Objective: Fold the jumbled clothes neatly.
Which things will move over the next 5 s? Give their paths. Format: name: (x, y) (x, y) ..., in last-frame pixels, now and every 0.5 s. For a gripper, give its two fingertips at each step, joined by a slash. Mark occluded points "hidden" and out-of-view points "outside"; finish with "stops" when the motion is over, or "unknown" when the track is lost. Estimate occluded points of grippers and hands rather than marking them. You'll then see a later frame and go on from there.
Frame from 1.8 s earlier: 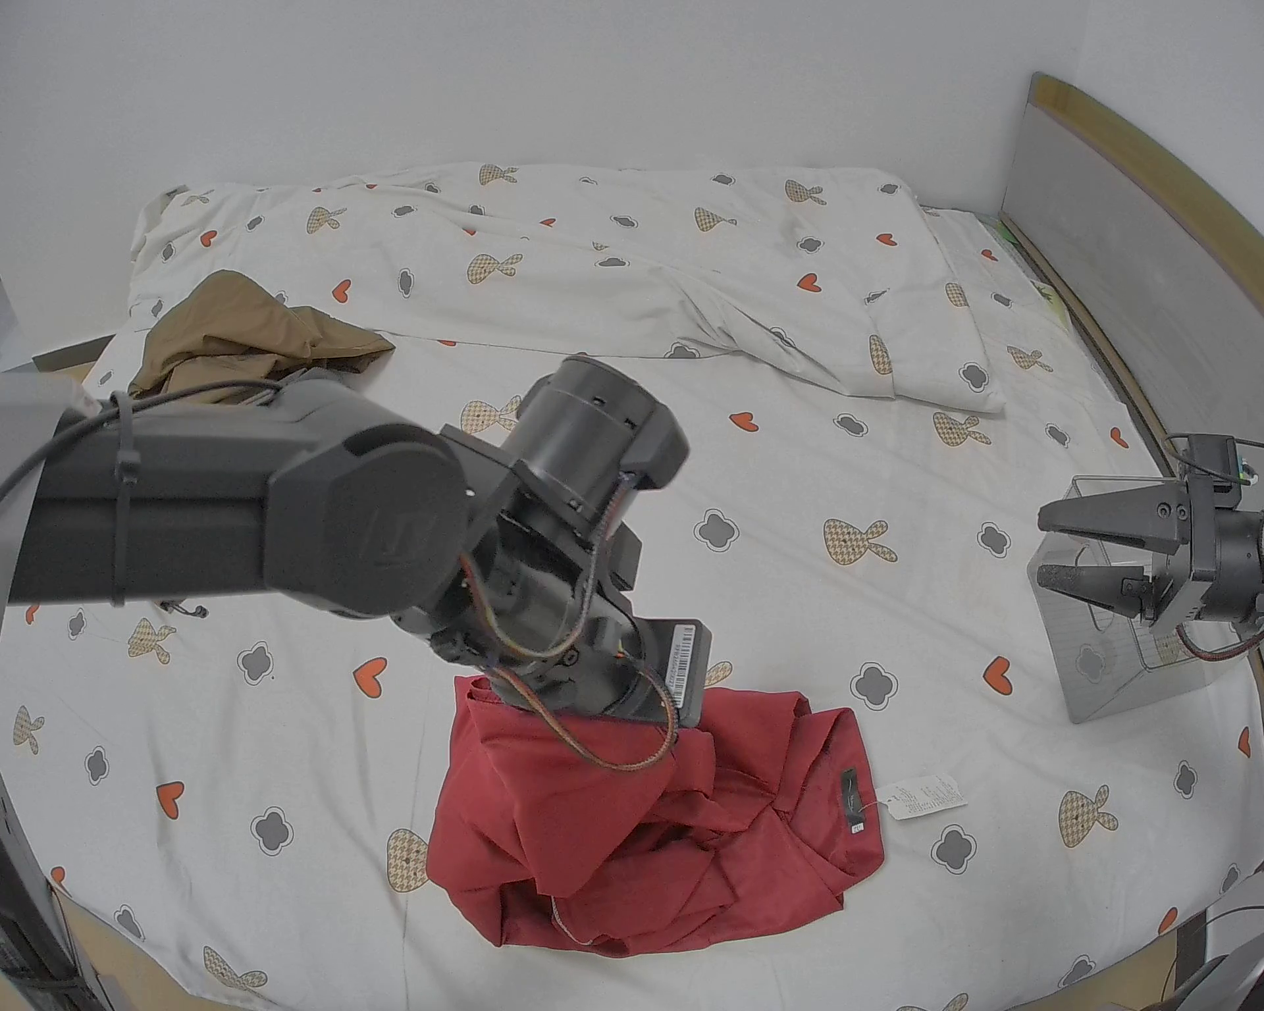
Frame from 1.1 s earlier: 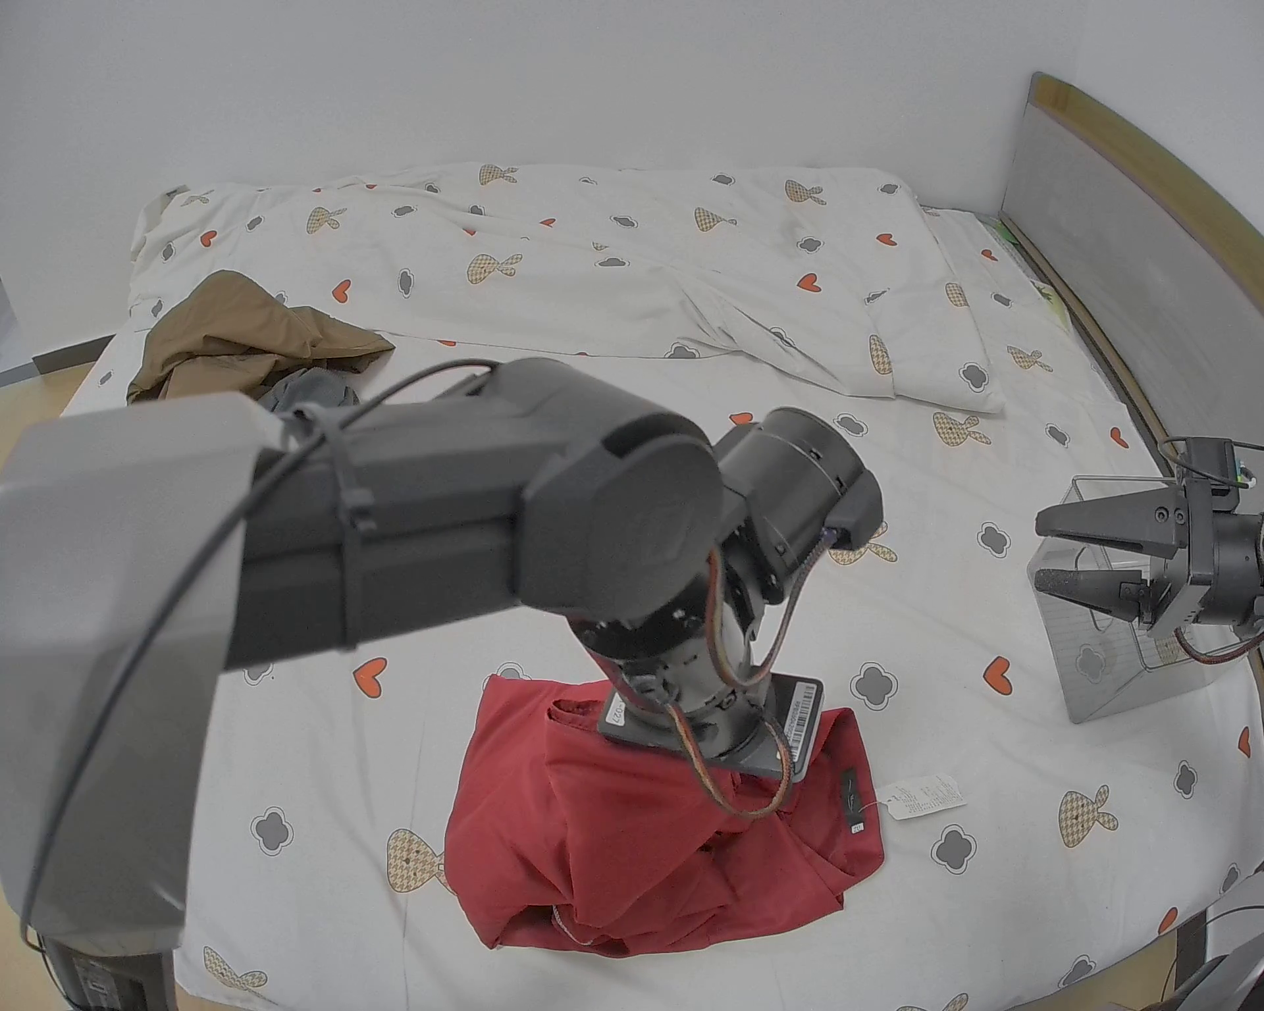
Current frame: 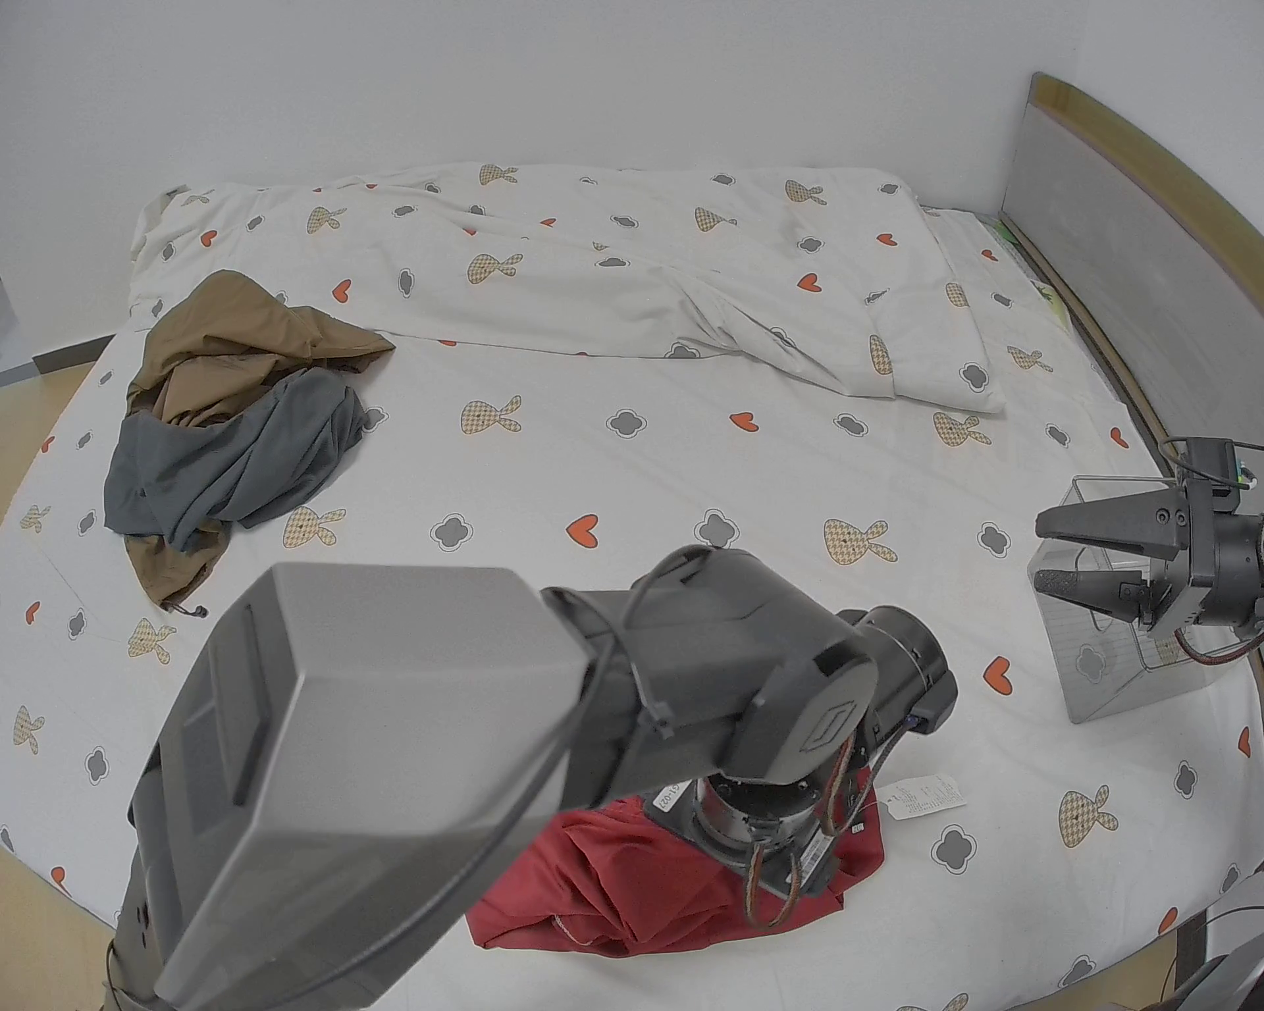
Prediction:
robot's left gripper: (685, 813)/(796, 876) (643, 788)/(740, 885) (687, 650)/(800, 760) (473, 706)/(591, 805) (226, 667)/(339, 688) (171, 642)/(262, 644) (166, 642)/(256, 644) (169, 646)/(260, 649) (172, 649)/(263, 653) (176, 653)/(268, 656) (180, 657)/(273, 661)
robot's right gripper: (1047, 518)/(1041, 580) (1047, 518)/(1042, 580) (1046, 518)/(1041, 580) (879, 612)/(939, 646) (589, 766)/(723, 730) (600, 768)/(722, 724) (731, 758)/(847, 717) (845, 713)/(957, 683) (817, 631)/(936, 613) (668, 721)/(788, 713) (689, 884)/(800, 865)

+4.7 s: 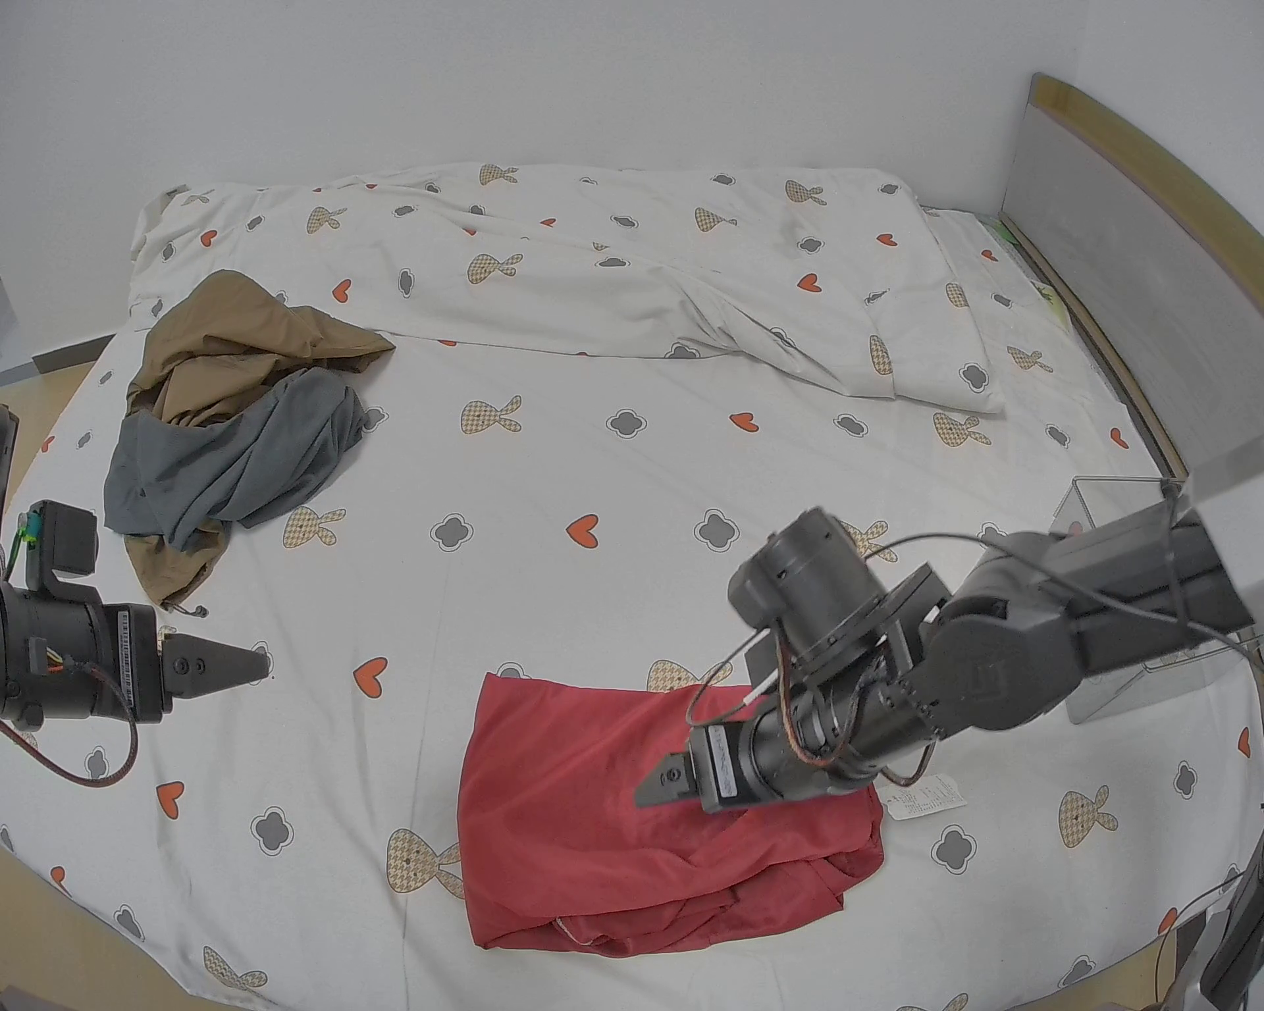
robot's left gripper: (176, 653)/(268, 656) (185, 661)/(279, 667) (191, 668)/(285, 675) (191, 667)/(285, 674) (194, 670)/(288, 677) (200, 678)/(294, 688) (210, 685)/(306, 695) (215, 692)/(311, 703) (217, 695)/(312, 723) (165, 607)/(266, 622) (287, 685)/(363, 692)
robot's right gripper: (638, 788)/(755, 780) (708, 893)/(819, 872) (702, 775)/(815, 772) (702, 712)/(801, 724) (783, 639)/(876, 665) (715, 798)/(820, 798) (728, 886)/(834, 871) (756, 895)/(855, 881) (866, 822)/(948, 804) (987, 739)/(1046, 720) (991, 750)/(1006, 743)

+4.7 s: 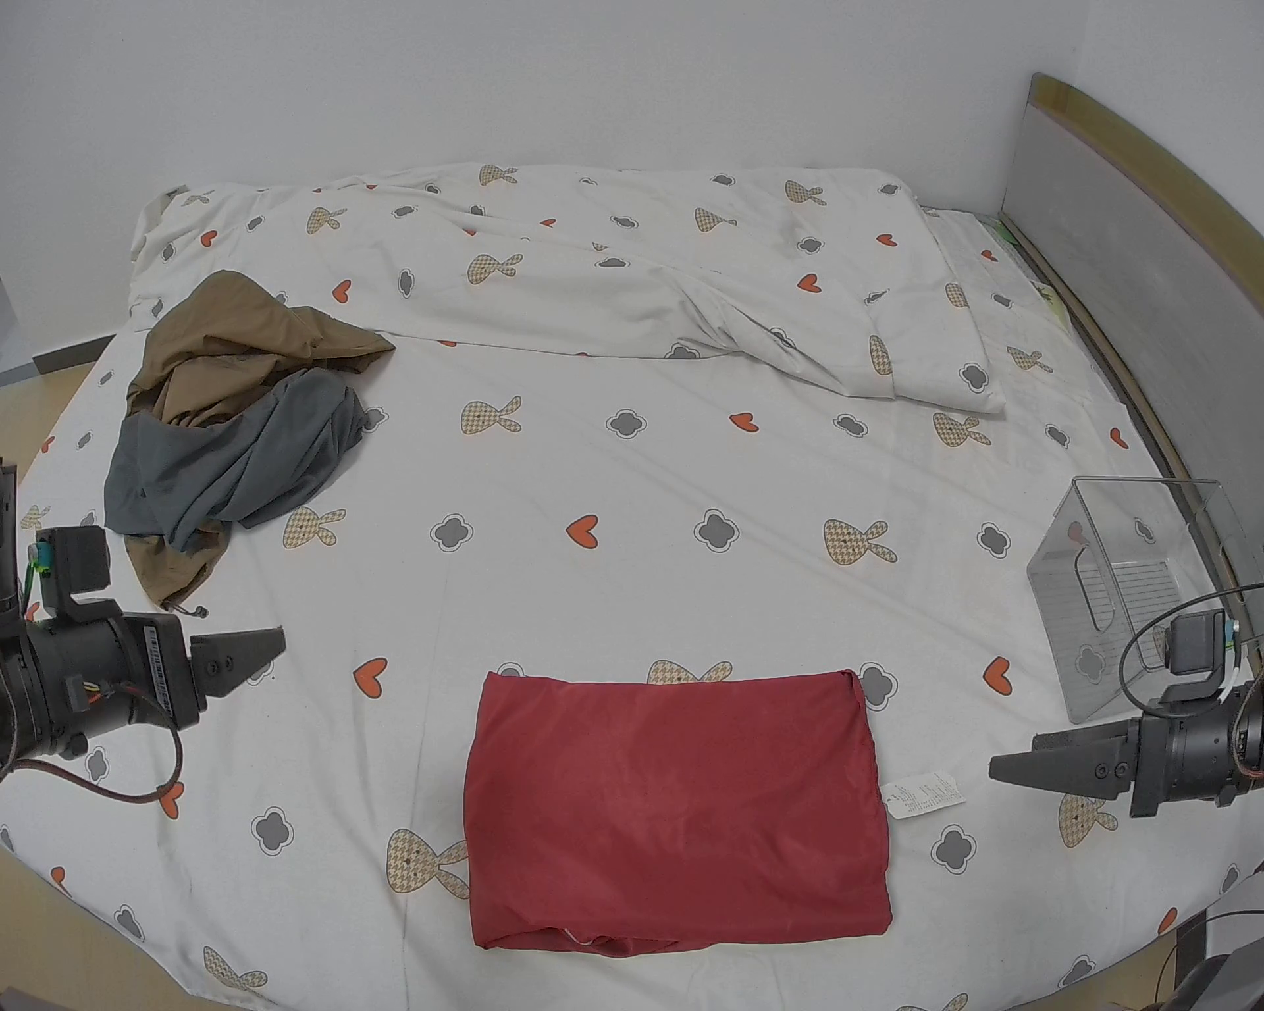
robot's left gripper: (187, 624)/(285, 629) (322, 702)/(389, 708) (416, 769)/(454, 768) (430, 784)/(468, 774) (446, 779)/(485, 768) (487, 783)/(528, 775) (488, 779)/(528, 770) (549, 787)/(594, 785) (586, 795)/(632, 798) stops
robot's right gripper: (999, 763)/(1039, 741) (951, 714)/(968, 717) (882, 687)/(902, 703) (855, 713)/(879, 734) (804, 738)/(838, 753) (778, 761)/(814, 773) (767, 771)/(803, 781) (749, 777)/(785, 785) (733, 785)/(770, 790) (717, 795)/(756, 797) (714, 804)/(753, 804)

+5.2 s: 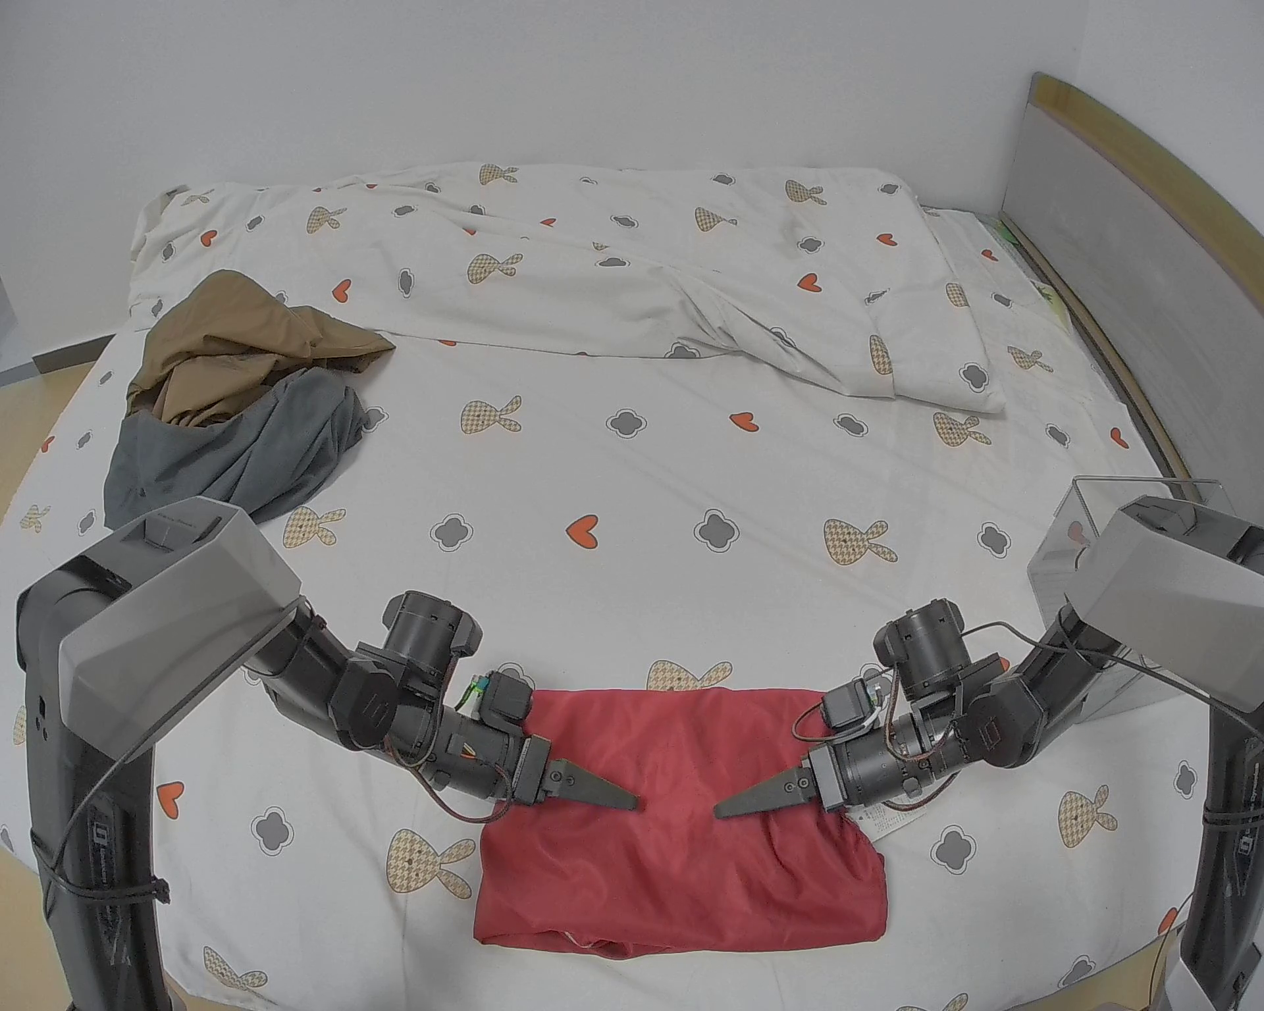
red garment: (679, 819) (679, 817) (681, 802) (683, 764) (680, 748) (681, 750) (680, 750) (679, 752) (679, 754) (683, 758) (683, 729)
robot's left gripper: (591, 795)/(636, 797) (611, 794)/(616, 794) (606, 789)/(612, 788) (609, 739)/(615, 738) (622, 722)/(628, 721) (580, 744)/(627, 727) (560, 761)/(607, 746) (554, 769)/(602, 755) (587, 773)/(637, 766) (616, 771)/(624, 770) (598, 737)/(606, 735)
robot's right gripper: (716, 805)/(754, 805) (733, 804)/(739, 804) (737, 782)/(743, 783) (743, 748)/(749, 750) (728, 719)/(734, 720) (740, 713)/(775, 728) (752, 741)/(787, 745) (744, 747)/(779, 750) (725, 764)/(760, 764) (735, 770)/(740, 770) (754, 740)/(758, 740)

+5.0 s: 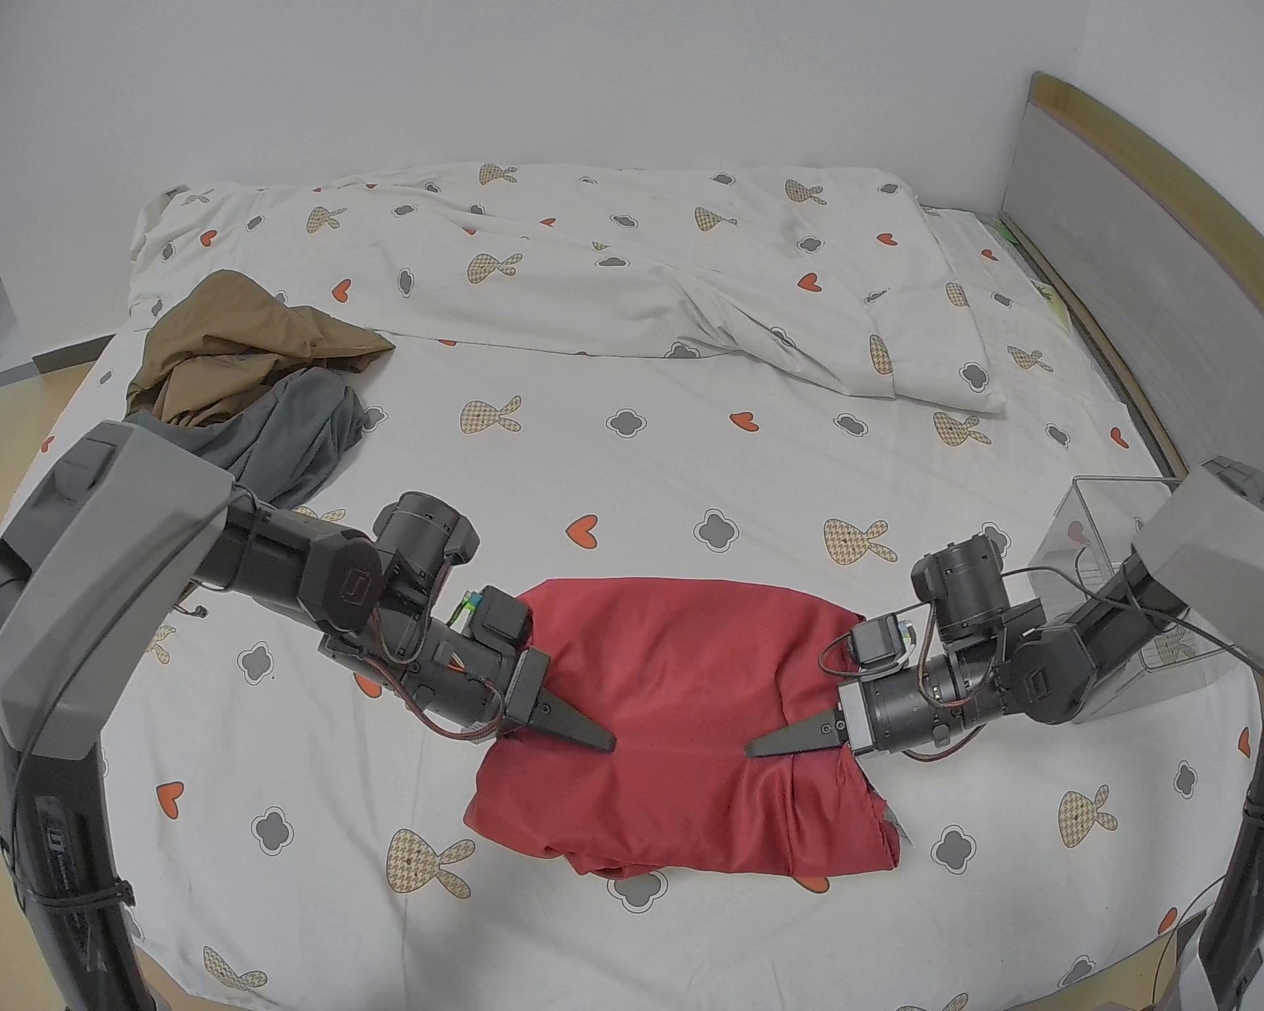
red garment: (683, 729) (675, 693) (673, 667) (681, 652) (698, 650) (708, 646) (712, 647) stops
robot's left gripper: (598, 737)/(606, 735) (559, 714)/(570, 711) (573, 679)/(584, 675) (603, 666)/(614, 662) (617, 657)/(629, 653) (627, 659)/(640, 654) (633, 664)/(646, 659) stops
robot's right gripper: (754, 740)/(758, 740) (770, 684)/(774, 687) (772, 660)/(778, 662) (768, 646)/(775, 648) (788, 646)/(796, 648) (789, 643)/(797, 645) (794, 642)/(801, 645) (800, 632)/(807, 635) stops

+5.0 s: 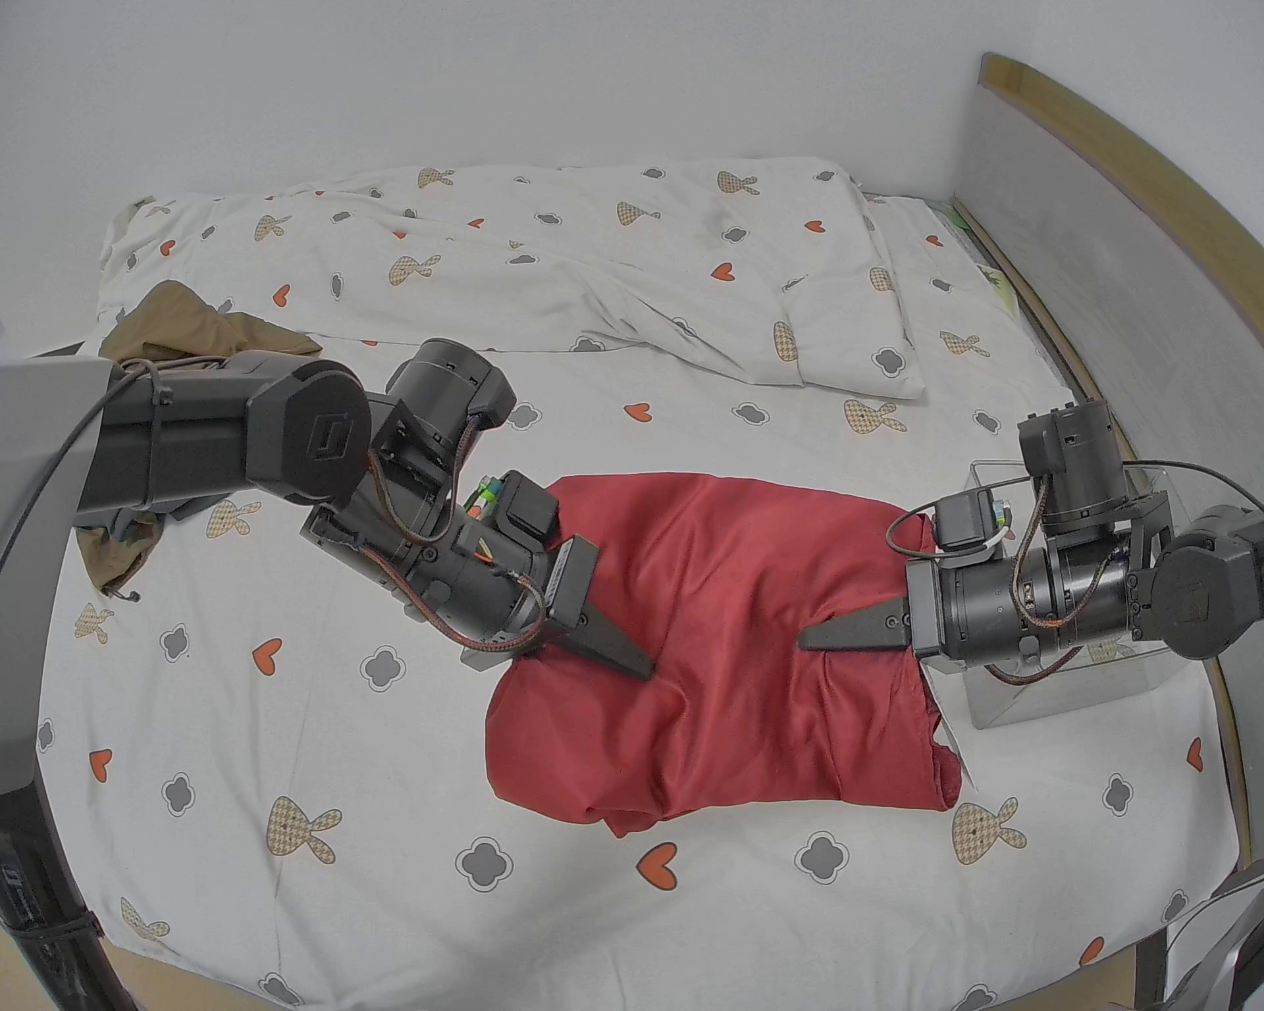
red garment: (719, 648) (720, 643) (731, 637) (750, 636) (754, 644) (770, 634) (806, 614) (851, 610) (857, 636) (864, 662) (859, 674)
robot's left gripper: (638, 667)/(651, 663) (640, 664)/(653, 659) (654, 667)/(668, 662) (665, 668)/(679, 664) (670, 673)/(683, 669) (689, 665)/(703, 661) (756, 641)/(770, 637) (791, 665)/(805, 662) (774, 765)/(787, 763) (751, 811)/(765, 810) (743, 814)/(758, 813)
robot's right gripper: (803, 631)/(810, 634) (806, 629)/(813, 631) (821, 614)/(829, 617) (841, 612)/(849, 615) (846, 622)/(854, 625) (866, 609)/(874, 612) (896, 576)/(904, 579) (943, 543)/(951, 547) (970, 554)/(977, 559) (971, 568)/(978, 573) (967, 580)/(974, 584)

